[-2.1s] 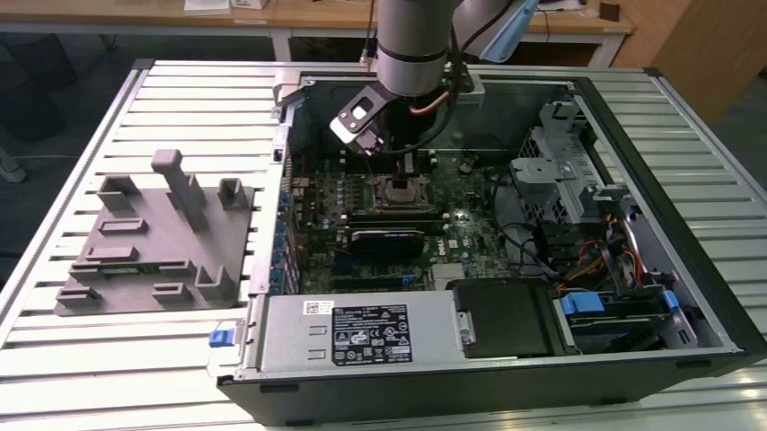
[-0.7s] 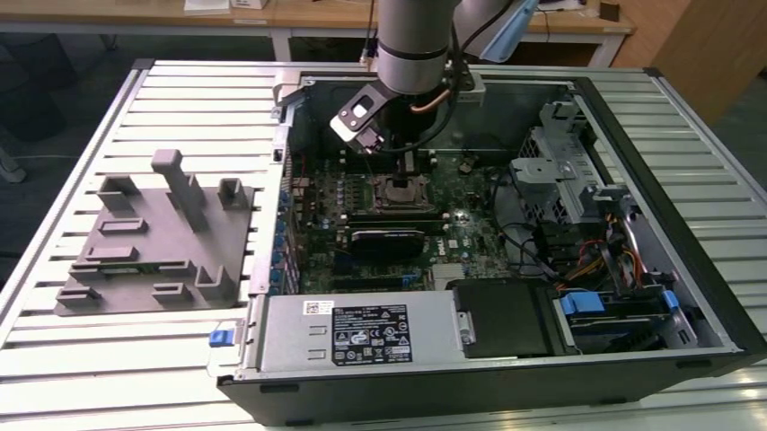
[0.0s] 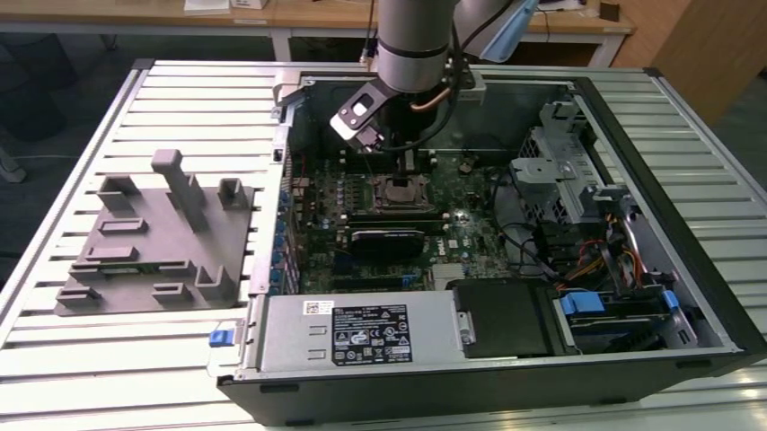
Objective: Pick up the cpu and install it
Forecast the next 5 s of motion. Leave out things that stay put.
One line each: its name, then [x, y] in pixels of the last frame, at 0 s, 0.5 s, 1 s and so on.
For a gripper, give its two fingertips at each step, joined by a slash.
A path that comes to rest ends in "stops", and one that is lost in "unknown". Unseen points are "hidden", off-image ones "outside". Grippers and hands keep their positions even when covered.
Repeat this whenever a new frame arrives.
gripper: [399, 191]/[399, 191] [399, 190]/[399, 190] [399, 190]/[399, 189] [399, 189]/[399, 188] [399, 187]/[399, 187] [400, 184]/[400, 184] [400, 179]/[400, 179] [401, 174]/[401, 174] stops

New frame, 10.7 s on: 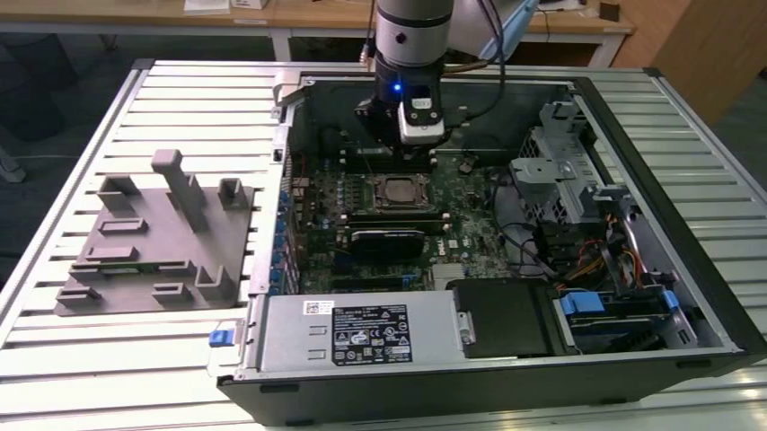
gripper: [398, 175]/[397, 175] [397, 175]/[397, 175] [397, 175]/[397, 175] [397, 175]/[397, 175] [397, 175]/[396, 175] [396, 175]/[396, 175] [395, 175]/[395, 175] [391, 175]/[391, 175] [385, 175]/[385, 175] [383, 175]/[383, 176] [375, 176]/[375, 176]

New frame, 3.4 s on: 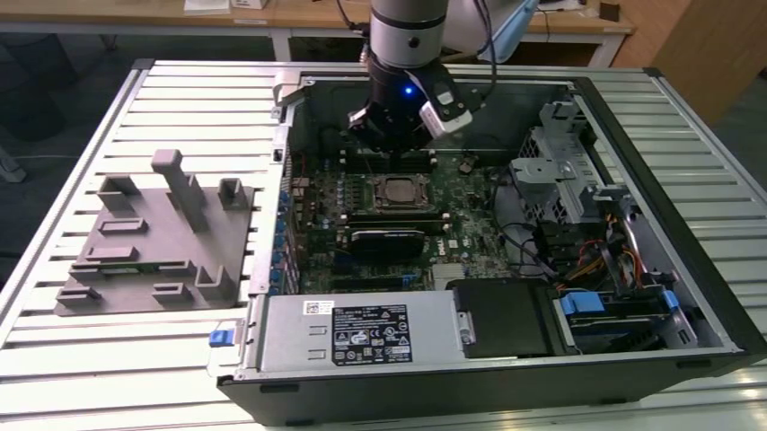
gripper: [392, 175]/[392, 175] [386, 175]/[386, 175] [384, 175]/[383, 175] [376, 176]/[376, 176] [374, 176]/[374, 176] [374, 176]/[373, 176] [370, 176]/[369, 176] [365, 176]/[364, 176] [363, 176]/[363, 176] stops

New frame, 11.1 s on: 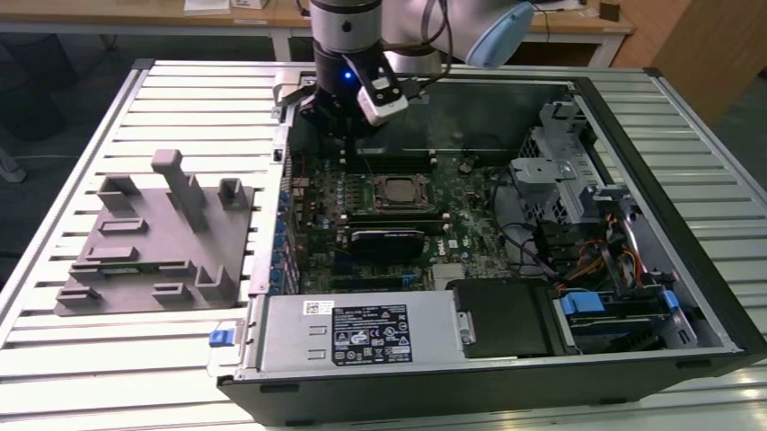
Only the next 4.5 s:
metal CPU socket lever: [368, 165] [369, 164] [371, 162] [372, 161] [374, 159] [383, 162] [392, 166] stops
gripper: [350, 162]/[350, 162] [352, 162]/[352, 162] [355, 162]/[355, 162] [360, 161]/[360, 162] [366, 161]/[366, 161] [376, 161]/[376, 161] [382, 160]/[382, 160] stops

